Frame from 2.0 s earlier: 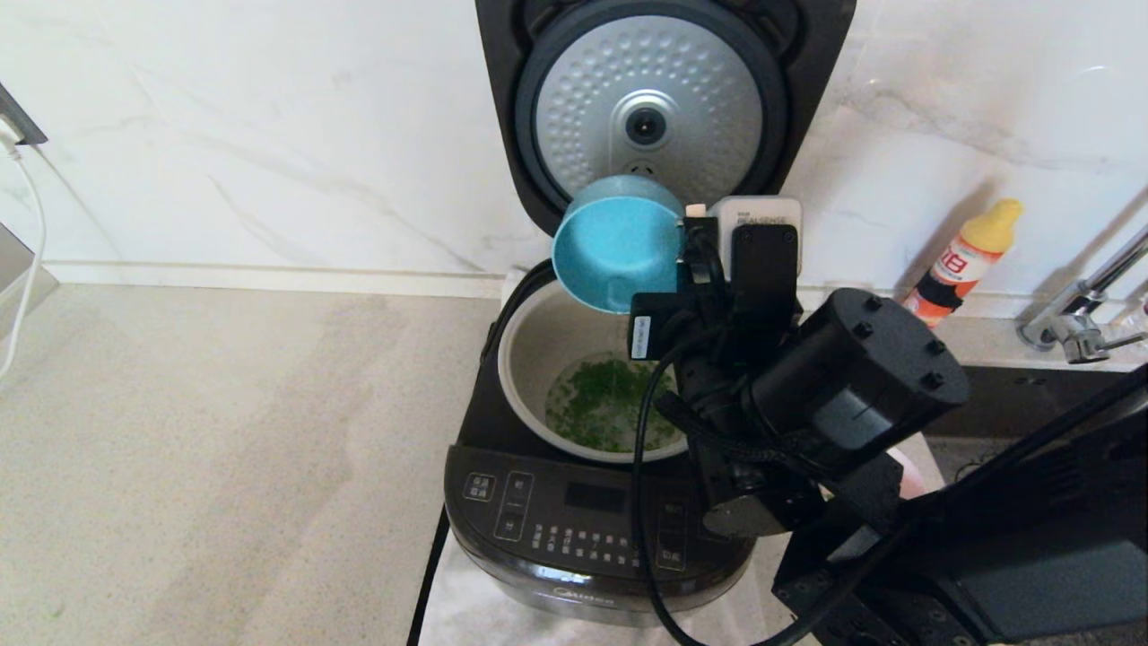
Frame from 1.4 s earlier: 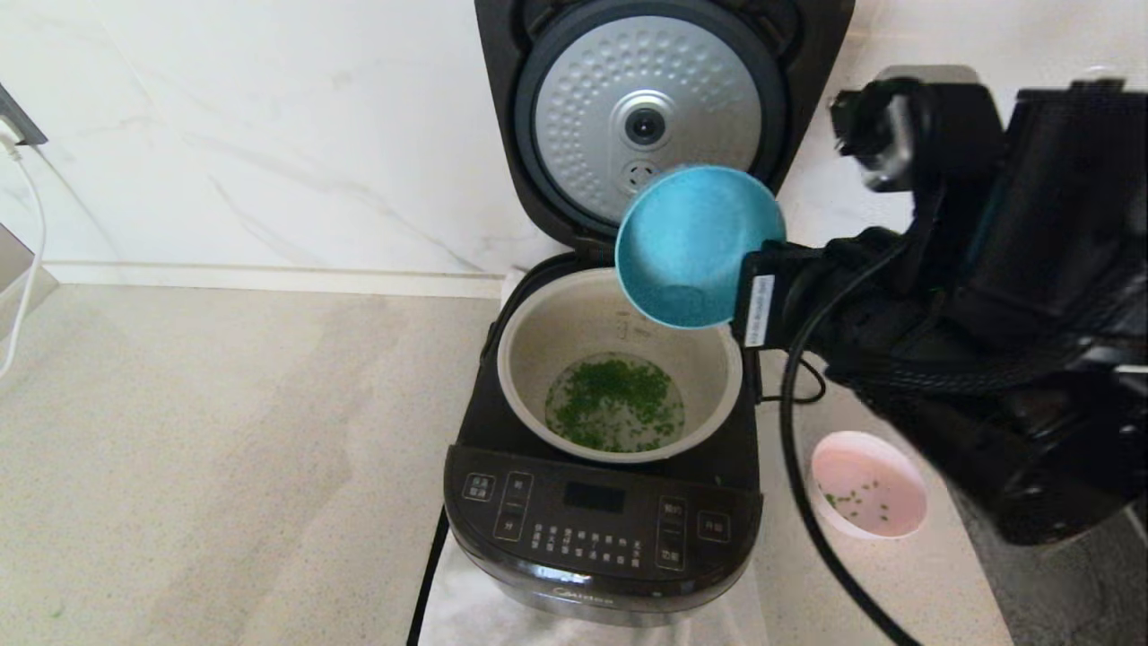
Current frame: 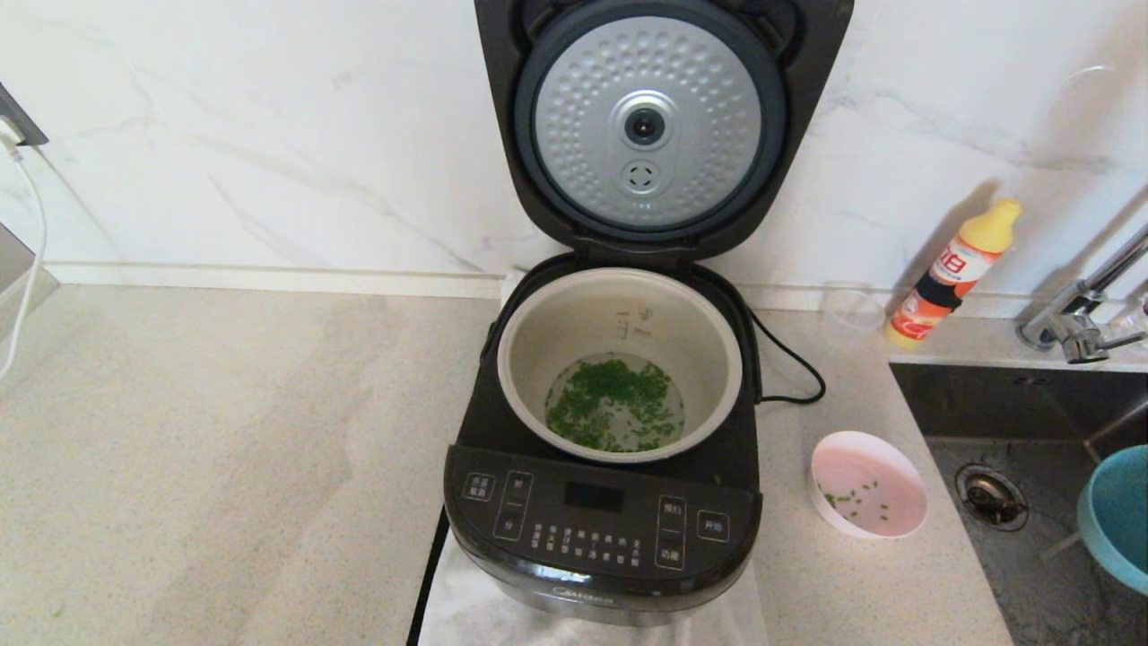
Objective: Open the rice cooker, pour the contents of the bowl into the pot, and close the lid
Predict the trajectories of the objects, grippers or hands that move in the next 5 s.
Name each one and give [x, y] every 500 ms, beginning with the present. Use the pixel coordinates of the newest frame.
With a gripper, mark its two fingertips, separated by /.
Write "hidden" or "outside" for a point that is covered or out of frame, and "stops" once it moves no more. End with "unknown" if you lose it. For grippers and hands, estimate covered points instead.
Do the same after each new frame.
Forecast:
blue bowl: [1146, 520] [1146, 522] hidden hidden hidden hidden hidden hidden hidden [1135, 505] [1098, 500]

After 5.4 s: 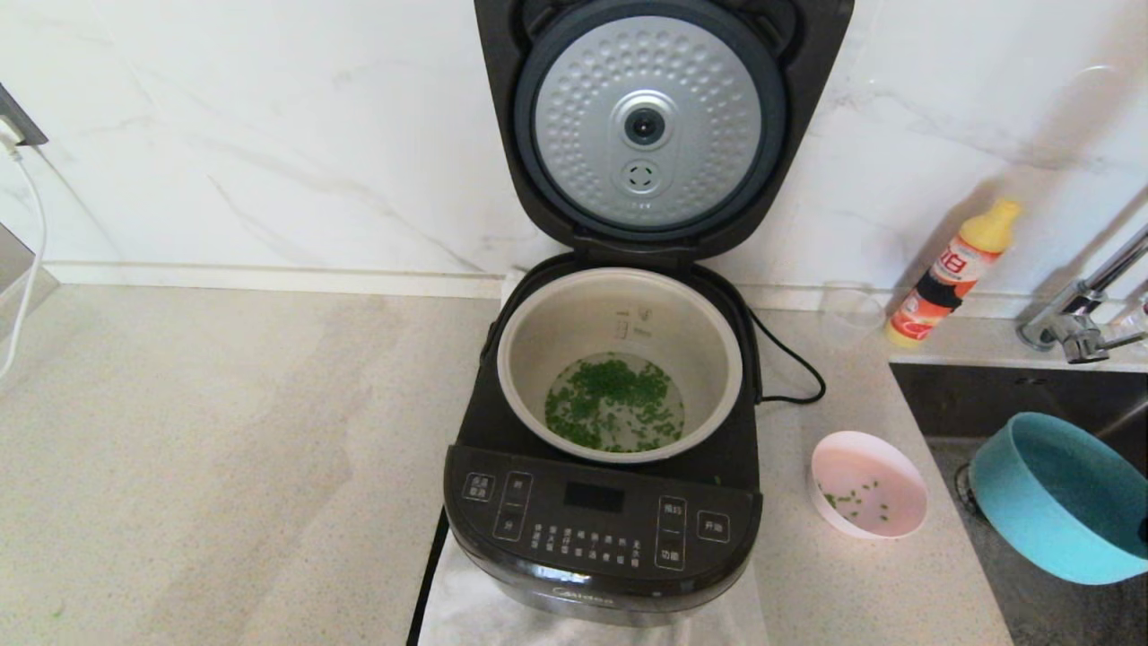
blue bowl: [1067, 497] [1036, 467] [939, 426] [832, 390] [749, 381] [678, 378] [633, 368] [612, 340] [620, 304] [614, 275] [618, 279]
right gripper: [1139, 533]/[1146, 544] [1109, 494]/[1123, 508] [1008, 443]/[1023, 456] [896, 398]/[912, 408] [811, 385]/[827, 392] [736, 376]/[752, 381] [684, 364]/[700, 367] [653, 341]/[669, 344] [654, 311]/[671, 314] [641, 292]/[656, 297] [643, 306]/[658, 310]

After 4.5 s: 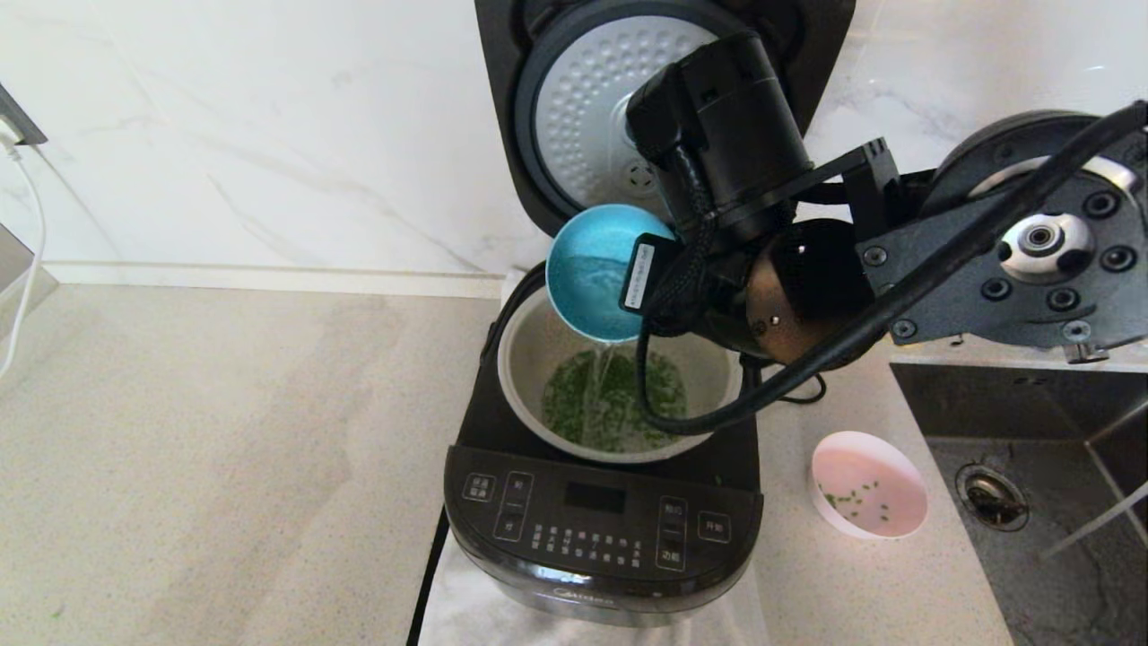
blue bowl: [613, 273] [619, 279] [624, 274] [615, 269] [608, 261] [610, 248] [612, 242] [612, 246] [634, 252] [701, 258] [918, 327]
right gripper: [640, 291]/[655, 296] [644, 308]/[658, 311] [649, 309]/[663, 312] [640, 311]/[654, 312] [633, 308]/[648, 307] [637, 300]/[651, 297] [640, 299]/[655, 294] [644, 304]/[658, 298] [668, 306]/[683, 302] [736, 304]/[752, 304] [983, 343]/[994, 349]

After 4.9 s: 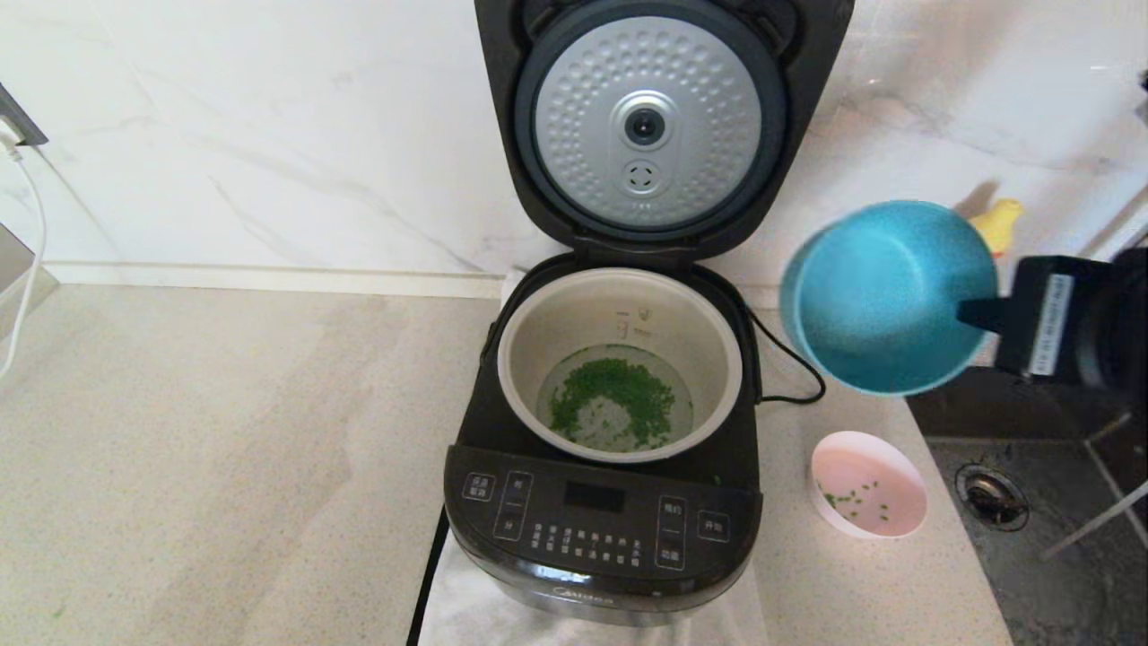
blue bowl: [888, 298] [1104, 510] [1116, 644] hidden hidden hidden [890, 644] [896, 644] stops
right gripper: [956, 312]/[969, 318] [1146, 533]/[1146, 542] outside outside [1025, 644]/[1039, 644] [975, 644]/[988, 643] [936, 644]/[948, 639] [925, 644]/[950, 643] [940, 610]/[955, 615] [1011, 529]/[1014, 534] [1049, 323]/[1053, 330]

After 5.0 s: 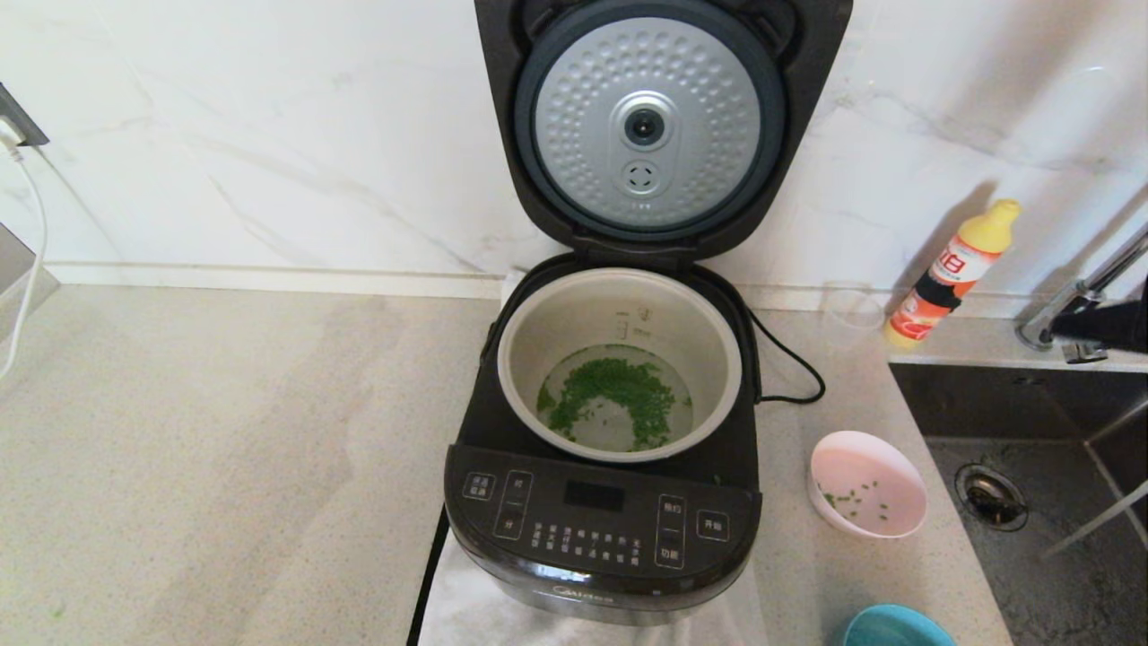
rice cooker lid: [655, 104] [655, 104] [655, 104] [655, 104] [655, 104] [655, 104] [651, 105] [648, 108] [649, 113] [651, 118] [647, 145]
right gripper: [1049, 323]/[1053, 330] [1034, 118]/[1039, 126] [939, 80]/[944, 89] [894, 73]/[900, 82] [855, 75]/[860, 84] [807, 96]/[810, 105] [793, 98]/[797, 107] [784, 98]/[787, 107] [777, 98]/[781, 107] [771, 97]/[774, 106] [765, 118]/[768, 128]

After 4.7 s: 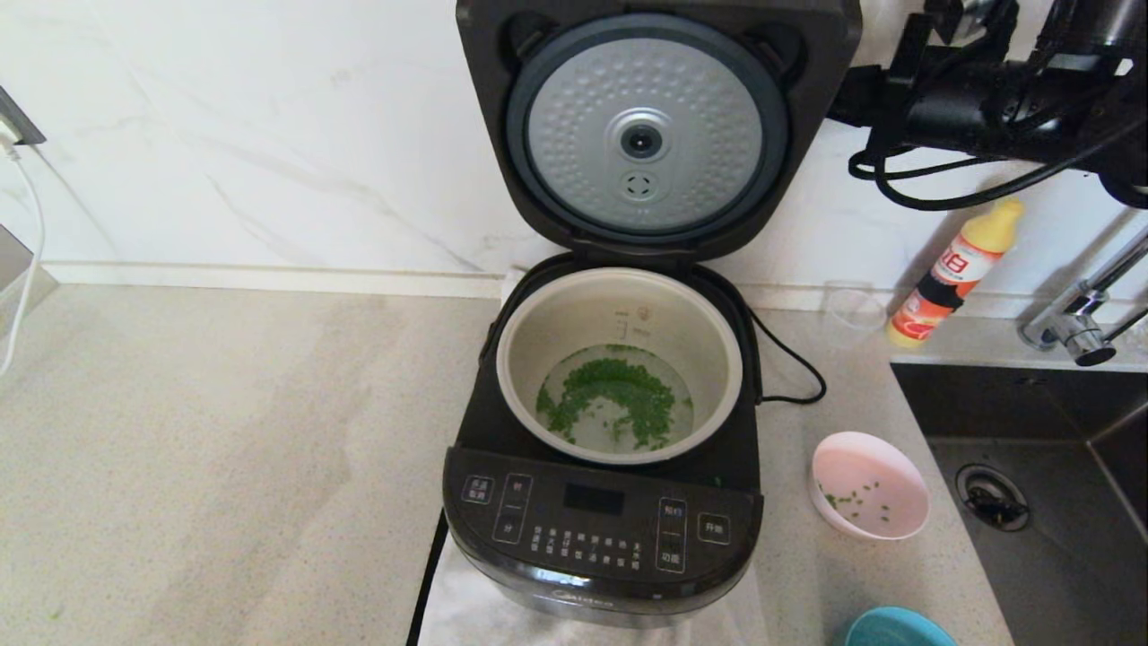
rice cooker lid: [651, 120] [643, 166] [636, 213] [627, 261] [616, 321] [613, 353] [610, 362] stops
right gripper: [768, 97]/[771, 106] [762, 137]/[765, 147] [756, 178]/[758, 188] [748, 225]/[749, 236] [728, 301]/[730, 312] [709, 360]/[711, 371] [704, 392]/[706, 403] [696, 403]/[698, 415] [687, 408]/[688, 420] [677, 412]/[679, 425] [678, 412]/[680, 424]
left gripper: outside outside outside outside outside outside outside outside outside [515, 276]/[513, 287] [535, 296]/[533, 307]

